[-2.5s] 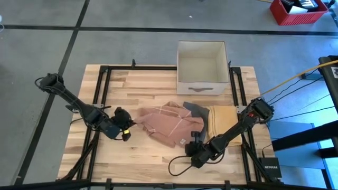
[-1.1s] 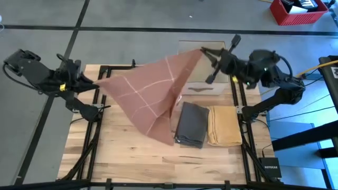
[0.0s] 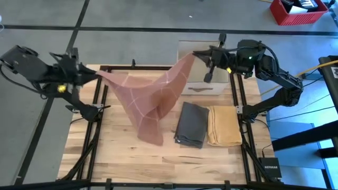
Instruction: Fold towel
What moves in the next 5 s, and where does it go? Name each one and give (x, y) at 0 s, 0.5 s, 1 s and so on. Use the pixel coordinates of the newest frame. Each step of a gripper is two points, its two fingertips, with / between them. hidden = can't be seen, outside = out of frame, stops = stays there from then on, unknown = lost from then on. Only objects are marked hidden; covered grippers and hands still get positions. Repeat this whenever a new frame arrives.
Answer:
pink checked towel: (148, 97) (144, 73) (128, 68) (139, 85) (139, 80) (137, 58) (143, 67) (148, 95) (149, 121) (149, 130) (149, 136)
robot's left gripper: (105, 75)/(105, 75) (86, 63)/(86, 63) (66, 34)/(66, 34) (93, 69)/(93, 69) (91, 49)/(91, 49) (67, 19)/(67, 19) (90, 48)/(90, 48) (114, 110)/(114, 110) (112, 146)/(112, 146) (109, 174)/(109, 174) outside
robot's right gripper: (193, 52)/(193, 52) (197, 20)/(197, 20) (191, 28)/(191, 27) (204, 49)/(204, 49) (192, 27)/(192, 27) outside (200, 34)/(200, 33) (193, 95)/(193, 95) (183, 132)/(183, 132) (182, 155)/(182, 155) (182, 173)/(182, 173)

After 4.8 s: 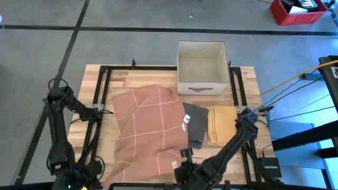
robot's left gripper: (103, 188)/(103, 188) outside (124, 174)/(124, 180) (133, 124)/(135, 128) (127, 110)/(129, 112) (110, 105)/(112, 107) (114, 106)/(116, 107) (116, 106)/(118, 107) (116, 105)/(118, 107) (119, 105)/(120, 107) (145, 109)/(147, 112)
robot's right gripper: (180, 166)/(180, 165) (184, 174)/(184, 172) (179, 167)/(178, 158) (172, 124)/(170, 116) (166, 107)/(166, 101) (164, 104)/(163, 97) (160, 87)/(160, 80) (167, 87)/(166, 81) (171, 82)/(170, 76) (168, 101)/(167, 94) (174, 129)/(173, 122)

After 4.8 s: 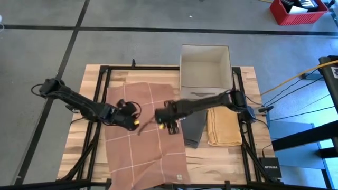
robot's left gripper: (136, 111)/(138, 113) (150, 91)/(152, 94) (153, 83)/(156, 87) (157, 90)/(157, 90) (150, 111)/(150, 111) (152, 104)/(152, 109) (155, 91)/(157, 96) (157, 103)/(156, 108) (156, 112)/(155, 118) (156, 102)/(156, 107) (155, 112)/(155, 115)
robot's right gripper: (168, 122)/(167, 114) (171, 133)/(171, 125) (163, 129)/(164, 122) (162, 129)/(164, 122) stops

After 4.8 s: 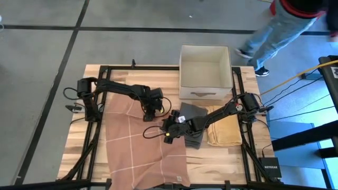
pink checked towel: (145, 141) (145, 141) (145, 141) (146, 140) (148, 136) (147, 129) stops
robot's left gripper: (155, 112)/(154, 116) (157, 107)/(157, 107) (155, 111)/(154, 114) (155, 112)/(155, 116) (156, 99)/(156, 99) (154, 92)/(154, 92) (159, 94)/(159, 99) (160, 99)/(160, 103) (160, 105)/(159, 108) (159, 99)/(159, 103) (160, 105)/(159, 108)

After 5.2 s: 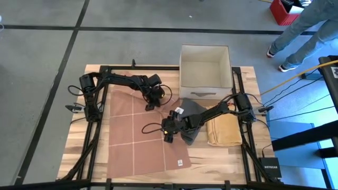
robot's left gripper: (160, 106)/(160, 107) (163, 91)/(163, 91) (167, 67)/(167, 68) (160, 62)/(162, 67) (138, 116)/(138, 120) (124, 143)/(124, 147) (119, 157)/(118, 161) (139, 143)/(139, 148) (134, 151)/(131, 161) (123, 170)/(121, 181) (119, 185)/outside
robot's right gripper: (161, 130)/(163, 123) (161, 129)/(163, 122) (160, 129)/(162, 122) (160, 129)/(162, 122) (160, 134)/(161, 127) (166, 152)/(165, 144) (166, 166)/(165, 158) (154, 156)/(154, 147) (174, 174)/(171, 165) (185, 187)/(182, 177) (188, 183)/(186, 174)

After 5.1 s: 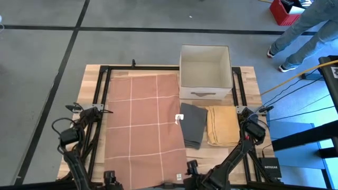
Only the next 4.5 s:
pink checked towel: (145, 133) (145, 132) (144, 131) (144, 131) (144, 131) (144, 131) (143, 132) (142, 137) (141, 136) (139, 128)
robot's left gripper: (118, 183)/outside (115, 177)/(116, 187) (116, 176)/(117, 185) (111, 182)/outside (112, 177)/(113, 187) (112, 181)/(112, 184) (110, 176)/(110, 176) outside (113, 167)/(113, 167) (117, 138)/(117, 139)
robot's right gripper: (187, 182)/(185, 174) (184, 182)/(182, 173) (180, 184)/(179, 176) (180, 179)/(180, 176) (180, 177)/(179, 174) (180, 176)/(180, 176) (179, 171)/(179, 171) (181, 188)/(181, 188) (174, 161)/(174, 161) (169, 115)/(169, 115)

